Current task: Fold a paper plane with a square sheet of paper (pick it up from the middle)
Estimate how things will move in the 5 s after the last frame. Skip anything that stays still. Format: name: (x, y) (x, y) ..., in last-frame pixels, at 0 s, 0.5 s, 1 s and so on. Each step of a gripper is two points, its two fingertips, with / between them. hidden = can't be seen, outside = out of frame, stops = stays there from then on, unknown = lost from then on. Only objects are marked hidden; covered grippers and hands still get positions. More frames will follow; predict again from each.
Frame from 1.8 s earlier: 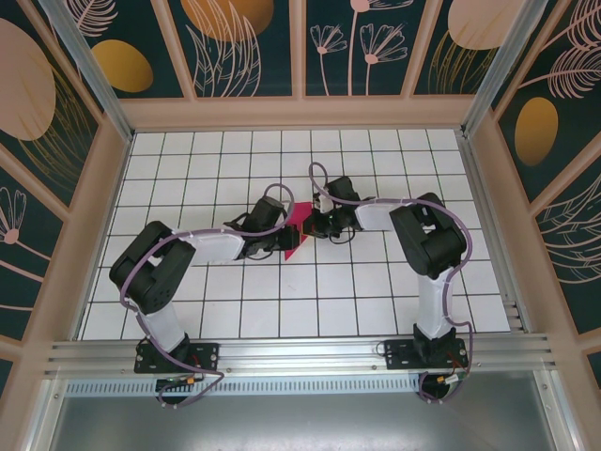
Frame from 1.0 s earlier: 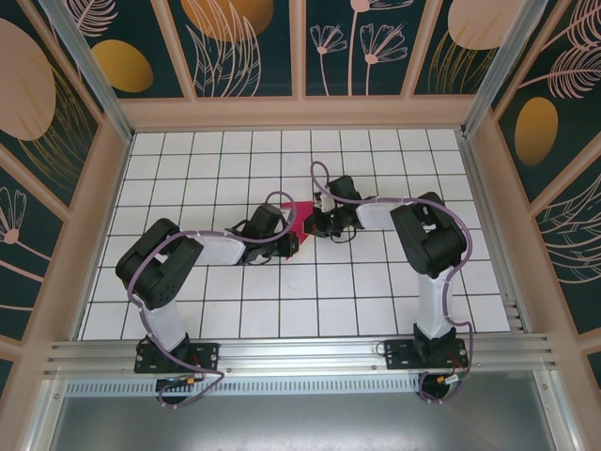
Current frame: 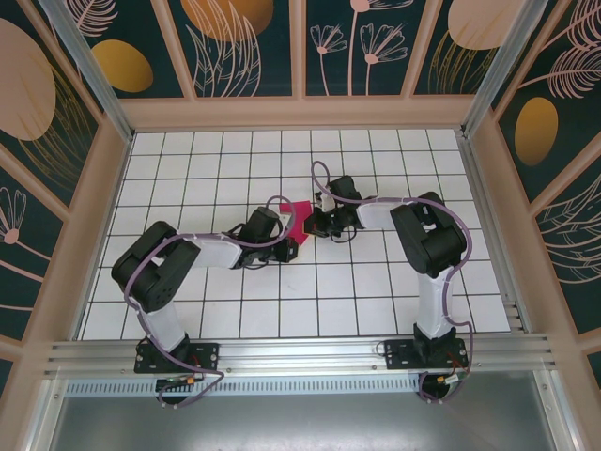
red folded paper: (299, 223) (299, 223) (301, 224) (305, 227) (305, 227) (305, 227) (308, 224) (319, 220) stops
robot's left gripper: (297, 251)/(297, 251) (290, 258)/(290, 259) (288, 244)/(290, 244) (299, 231)/(300, 231) (292, 236)/(293, 236) (292, 236)/(293, 236) (288, 236)/(292, 235) (288, 211)/(305, 213) (291, 220)/(306, 230) (299, 229)/(308, 238) (302, 225)/(312, 235)
robot's right gripper: (305, 231)/(305, 232) (305, 231)/(305, 232) (311, 235)/(311, 236) (323, 217)/(332, 223) (319, 228)/(328, 234) (314, 233)/(320, 237) (317, 230)/(317, 231) (327, 220)/(328, 220) (322, 216)/(323, 216) (321, 219)/(321, 219) (321, 222)/(321, 222)

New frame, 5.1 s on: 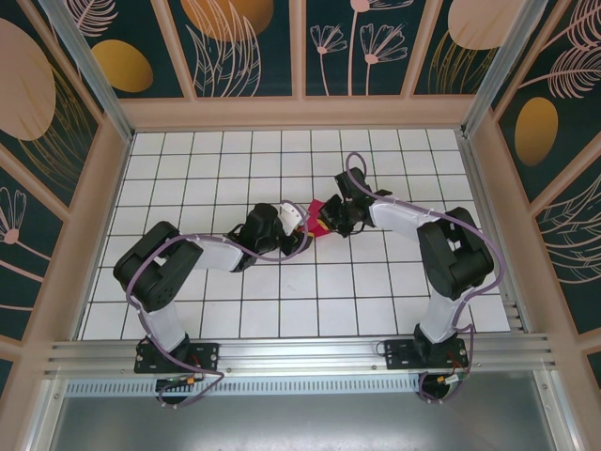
robot's right gripper: (321, 222)/(321, 222) (320, 224)/(320, 224) (320, 207)/(333, 218) (317, 218)/(326, 223) (313, 224)/(322, 229) (311, 219)/(320, 224) stops

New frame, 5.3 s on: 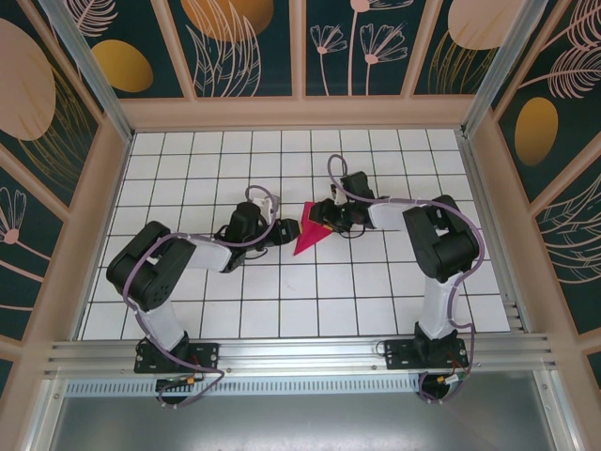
robot's left gripper: (294, 228)/(301, 227) (296, 224)/(300, 223) (306, 231)/(306, 231) stops

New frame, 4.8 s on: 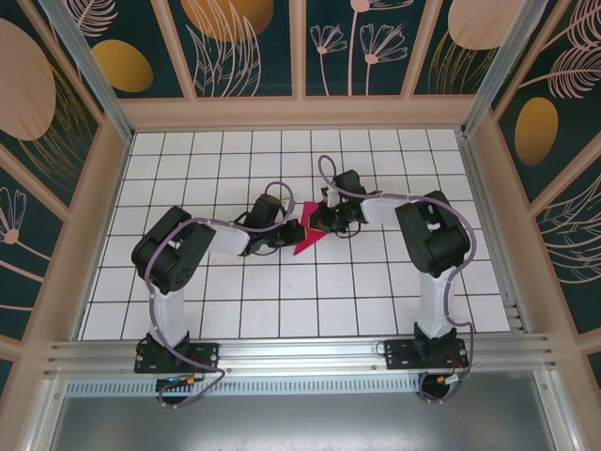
robot's left gripper: (304, 235)/(305, 235) (305, 235)/(305, 235) (305, 235)/(305, 235) (305, 235)/(305, 235) (305, 235)/(305, 235) (305, 235)/(305, 235) (303, 233)/(304, 233) (310, 223)/(311, 223) (309, 236)/(309, 235) (308, 240)/(309, 240) (306, 246)/(306, 246)
robot's right gripper: (310, 226)/(310, 226) (320, 217)/(320, 217) (310, 222)/(310, 222) (315, 216)/(316, 216) (332, 194)/(333, 194) (319, 207)/(320, 207) (314, 219)/(314, 219) stops

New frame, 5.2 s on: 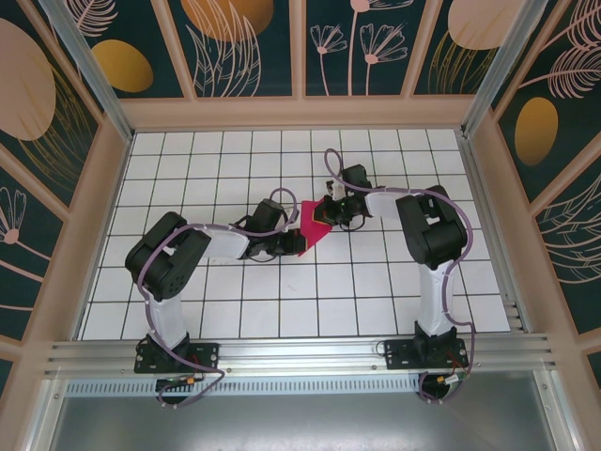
robot's left gripper: (305, 247)/(306, 247) (302, 254)/(303, 254) (302, 242)/(303, 242) (312, 231)/(313, 231) (310, 238)/(310, 238) (300, 247)/(301, 247) (305, 236)/(306, 236) (302, 241)/(303, 241) stops
robot's right gripper: (314, 219)/(314, 219) (314, 219)/(314, 219) (314, 219)/(314, 219) (314, 219)/(314, 219) (314, 219)/(314, 219) (314, 219)/(314, 219) (313, 219)/(314, 219) (311, 221)/(312, 221) (307, 226)/(307, 227) (319, 207)/(321, 208) (335, 189)/(338, 191)

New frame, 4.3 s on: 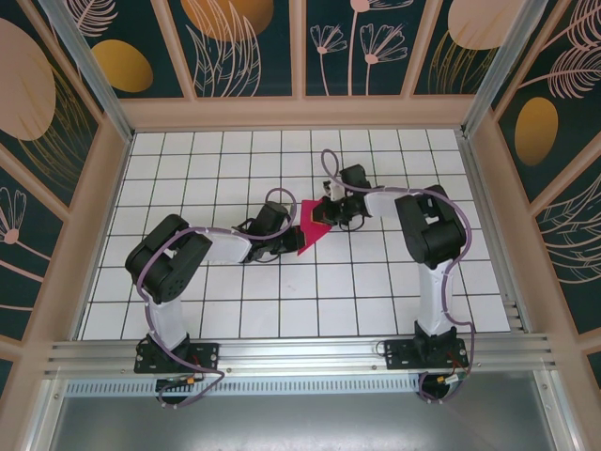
red folded paper: (315, 223) (315, 223) (315, 223) (314, 223) (314, 223) (313, 223) (313, 224) (312, 224) (310, 226) (307, 211) (305, 199)
robot's left gripper: (302, 241)/(303, 241) (302, 241)/(303, 241) (298, 226)/(304, 225) (308, 219)/(309, 219) (304, 224)/(305, 224) (303, 224)/(303, 224) (303, 224)/(304, 224) (302, 225)/(302, 225) (294, 219)/(300, 215) (276, 222)/(292, 212) (286, 210)/(296, 202)
robot's right gripper: (313, 219)/(313, 219) (331, 193)/(333, 194) (330, 201)/(338, 205) (319, 212)/(326, 217) (319, 207)/(325, 212) (319, 206)/(327, 210) (316, 204)/(323, 208) (312, 212)/(318, 215) (312, 216)/(313, 216) (312, 197)/(313, 197) (307, 182)/(307, 182)

